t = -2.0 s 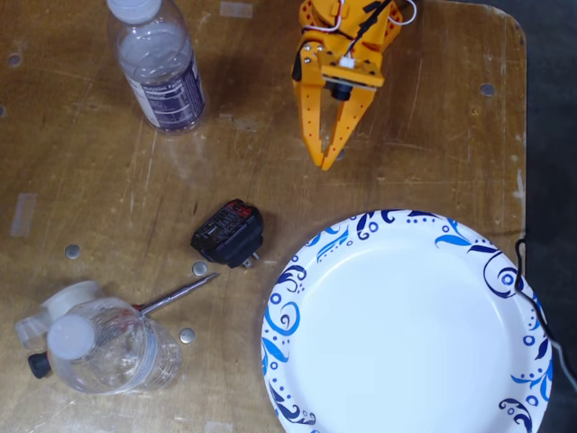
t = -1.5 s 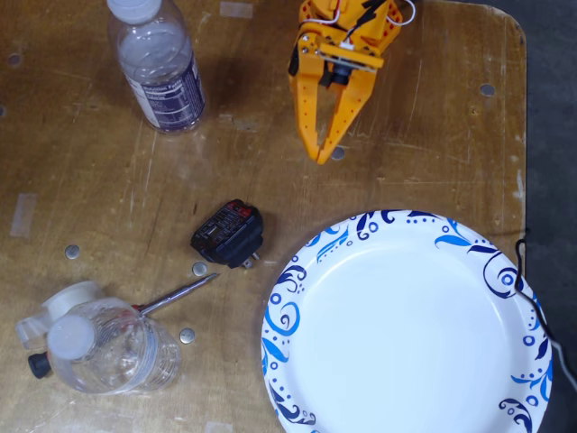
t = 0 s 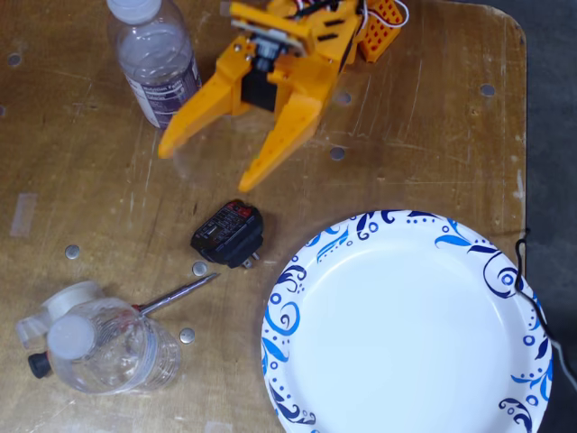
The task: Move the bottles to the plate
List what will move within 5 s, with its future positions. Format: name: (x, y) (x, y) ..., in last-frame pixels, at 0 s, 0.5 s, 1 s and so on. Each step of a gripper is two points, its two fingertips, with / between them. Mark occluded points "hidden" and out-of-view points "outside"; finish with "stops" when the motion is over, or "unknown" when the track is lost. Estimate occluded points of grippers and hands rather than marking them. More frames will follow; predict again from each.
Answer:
clear ribbed water bottle: (114, 347) (114, 347) (114, 347) (114, 347) (114, 347) (114, 348) (113, 348) (107, 344) (126, 317) (276, 226) (368, 194)
gripper: (227, 201)/(182, 195) (160, 286)/(118, 274) (122, 329)/(81, 315) (108, 360)/(60, 339) (66, 369)/(23, 345) (68, 376)/(27, 353) (76, 384)/(53, 370) (50, 369)/(33, 359) (37, 343)/(20, 332) (228, 232)/(199, 231) (387, 172)/(353, 179)

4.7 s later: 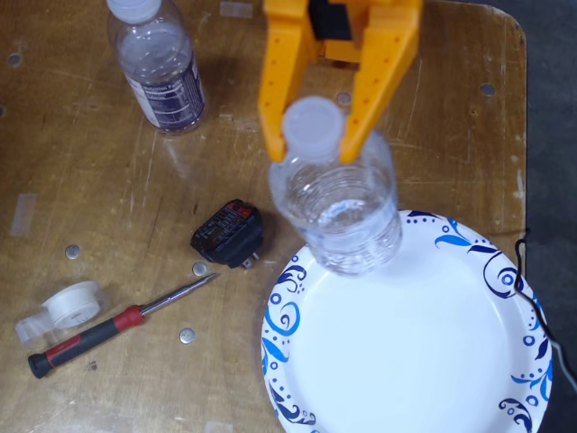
clear ribbed water bottle: (336, 189) (382, 211) (422, 229) (438, 245) (434, 268) (433, 282) (435, 281) (436, 281) stops
gripper: (322, 184)/(289, 187) (384, 182)/(353, 189) (473, 207)/(443, 217) (488, 251)/(458, 260) (481, 271)/(453, 278) (483, 283)/(455, 290) (477, 283)/(450, 290) (477, 285)/(435, 295) (517, 272)/(446, 295) (532, 225)/(454, 259) (280, 63)/(210, 66)

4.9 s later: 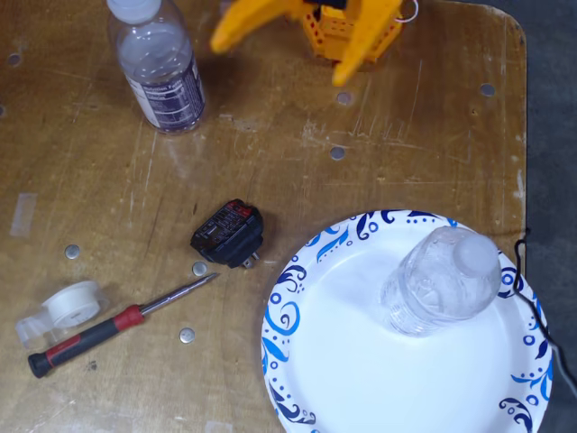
bottle with purple label: (157, 65) (157, 65) (157, 65) (157, 65) (157, 65) (157, 65) (156, 65) (154, 62) (173, 98) (205, 164) (238, 230)
gripper: (325, 95)/(250, 104) outside (160, 13)/outside outside outside (123, 11)/outside (116, 20)/(105, 3) (108, 4)/outside outside outside (217, 210)/(177, 207)

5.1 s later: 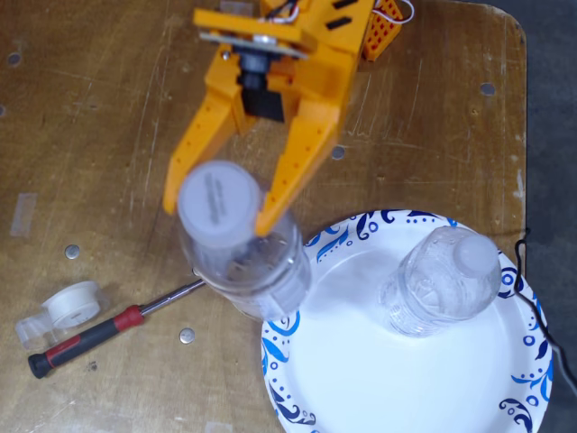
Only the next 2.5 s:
bottle with purple label: (244, 244) (335, 325) (330, 324) (336, 319) (344, 325) (343, 323)
gripper: (248, 246)/(206, 244) (393, 381)/(346, 382) (359, 338)/(318, 337) (361, 329)/(320, 330) (367, 343)/(329, 344) (368, 343)/(330, 344)

